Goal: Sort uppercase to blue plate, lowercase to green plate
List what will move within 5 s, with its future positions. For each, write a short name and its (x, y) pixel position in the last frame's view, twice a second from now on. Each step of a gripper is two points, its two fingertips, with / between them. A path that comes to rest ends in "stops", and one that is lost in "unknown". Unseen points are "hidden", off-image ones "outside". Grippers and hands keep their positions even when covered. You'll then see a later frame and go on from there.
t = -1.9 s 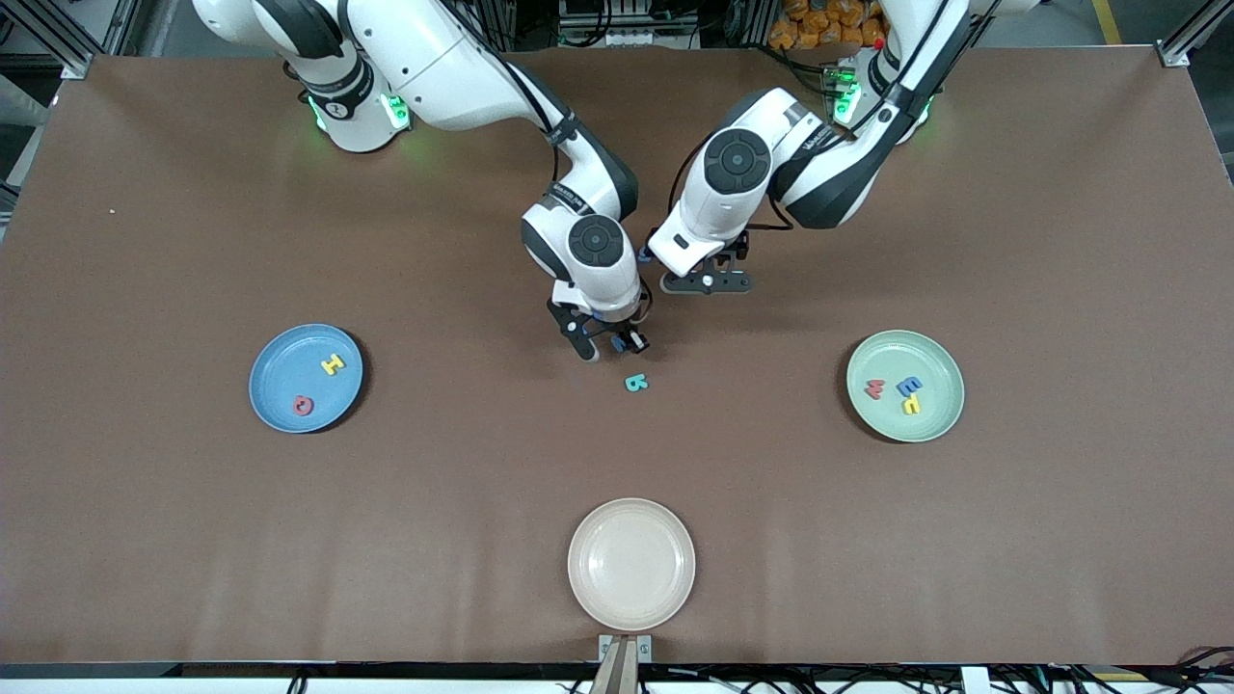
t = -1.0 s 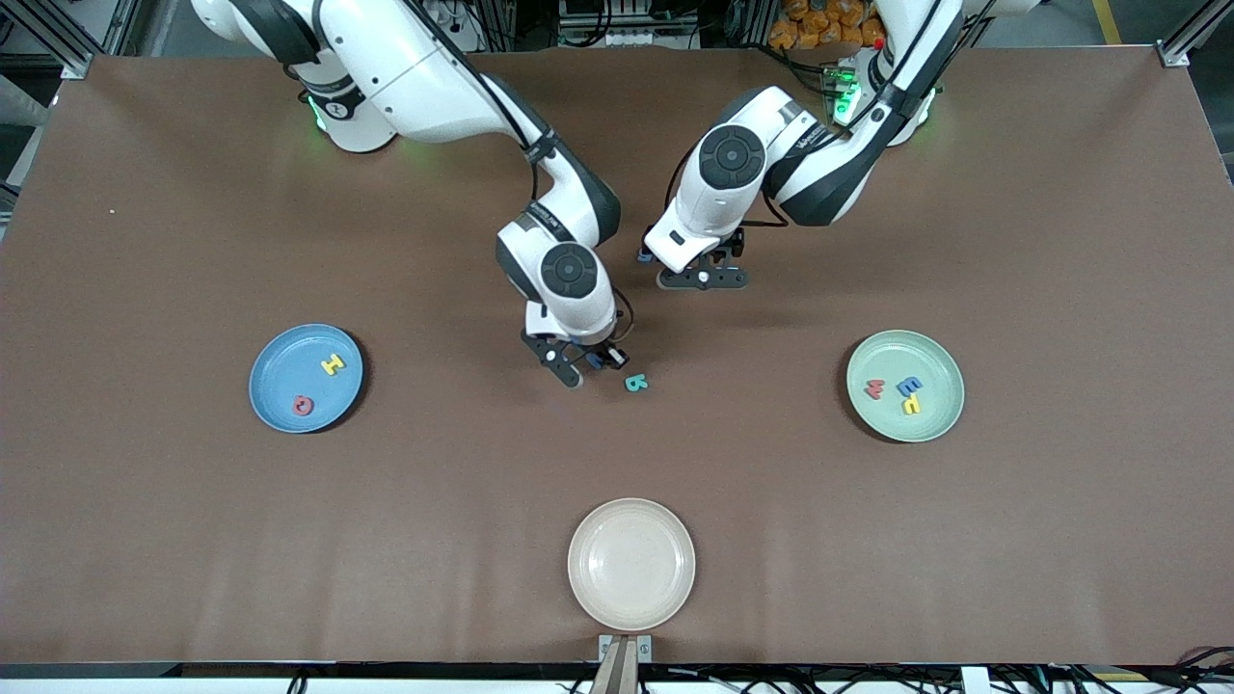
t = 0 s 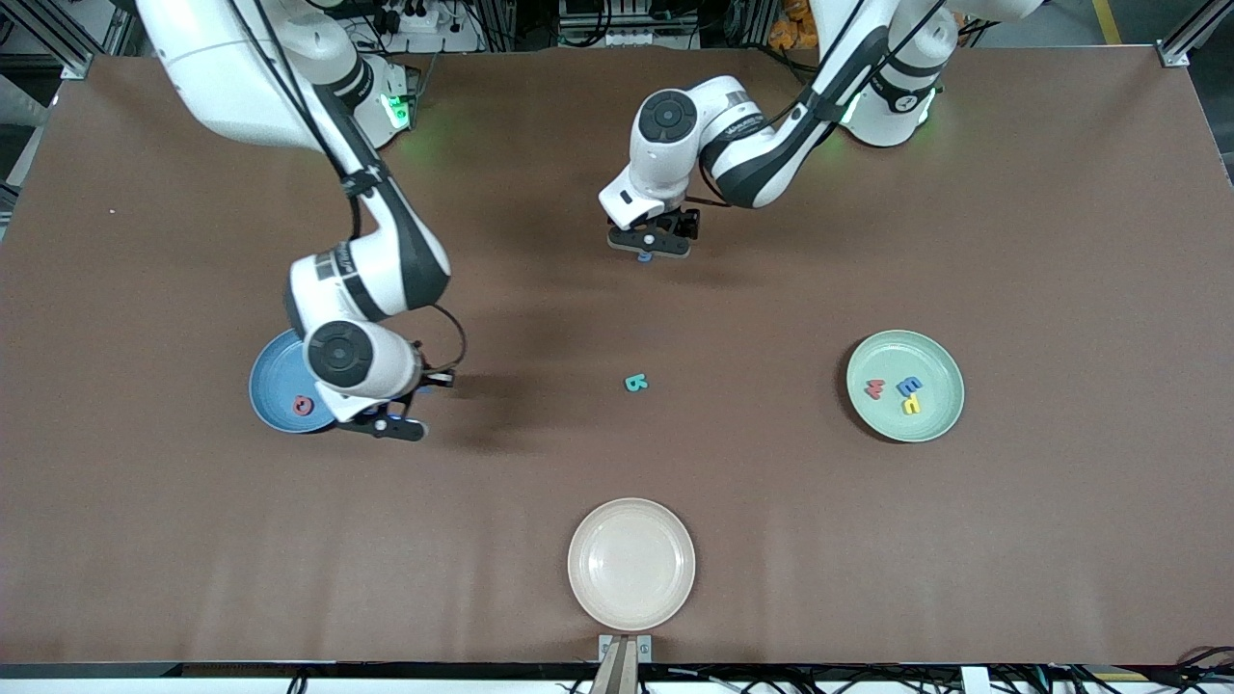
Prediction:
blue letter g: (644, 256) (644, 256) hidden hidden hidden hidden (713, 316) hidden (885, 380) hidden (879, 360)
robot's left gripper: (625, 233)/(674, 241) (624, 238)/(667, 249) (629, 242)/(668, 251) (632, 244)/(668, 251) (636, 248)/(660, 253) (641, 254)/(654, 256) (682, 293)/(697, 294) (817, 364)/(833, 366) (880, 373)/(895, 374) (880, 383)/(930, 386) (902, 376)/(967, 376)
robot's right gripper: (411, 374)/(431, 377) (290, 380)/(312, 378) (274, 367)/(296, 365) (284, 363)/(321, 359) (377, 346)/(414, 351) (475, 328)/(507, 343) (551, 324)/(576, 346) (581, 342)/(601, 368) (596, 352)/(610, 383) (614, 367)/(625, 398) (619, 375)/(629, 406)

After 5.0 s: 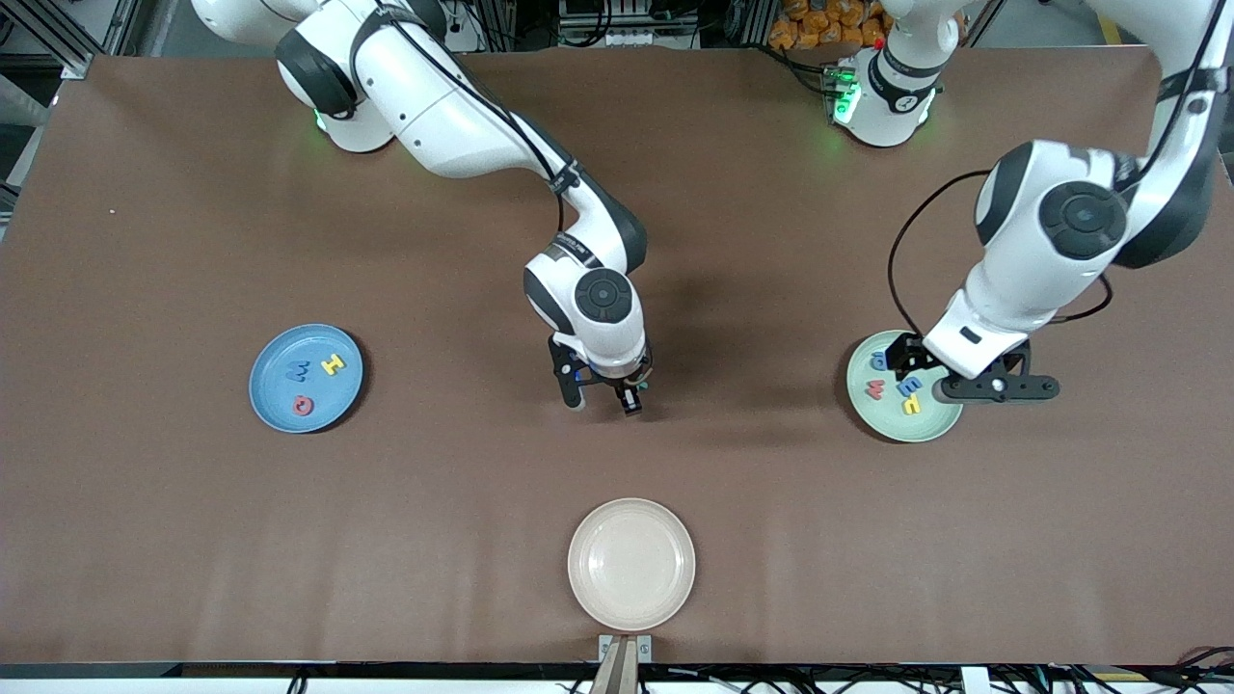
robot's left gripper: (901, 378)/(966, 377) (935, 335)/(1007, 330) (957, 307)/(1031, 299) (971, 290)/(1043, 279) (981, 273)/(1056, 262) (1012, 254)/(1090, 239) (1023, 235)/(1103, 219) (1047, 219)/(1129, 200) (1016, 220)/(1097, 204) (1003, 221)/(1085, 212) (998, 224)/(1079, 217)
robot's right gripper: (619, 374)/(629, 405) (624, 376)/(634, 405) (627, 377)/(636, 404) (631, 375)/(639, 401) (634, 378)/(640, 396) (635, 380)/(640, 393) (628, 377)/(633, 390) (589, 369)/(599, 380) (501, 366)/(515, 373) (390, 368)/(407, 371) (306, 368)/(323, 368)

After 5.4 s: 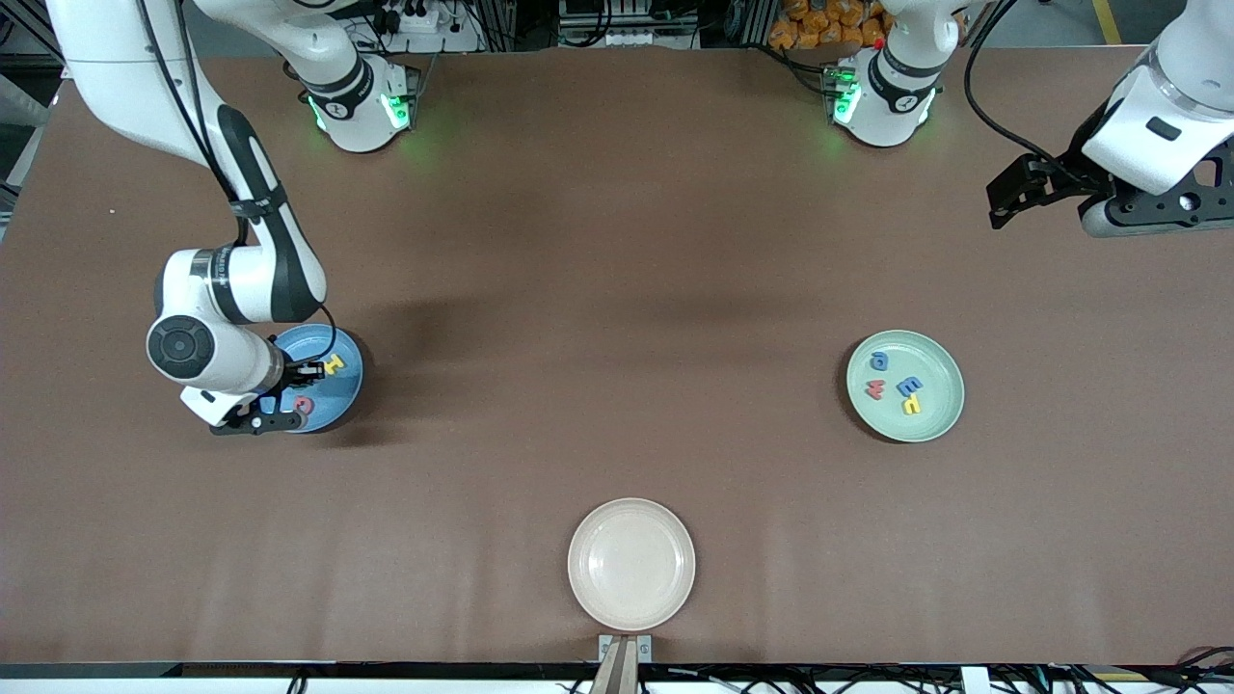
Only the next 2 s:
robot's right gripper: (292, 382)/(308, 380) (322, 391)/(337, 391) (319, 392)/(343, 392) (287, 386)/(339, 383) (186, 331)/(253, 325)

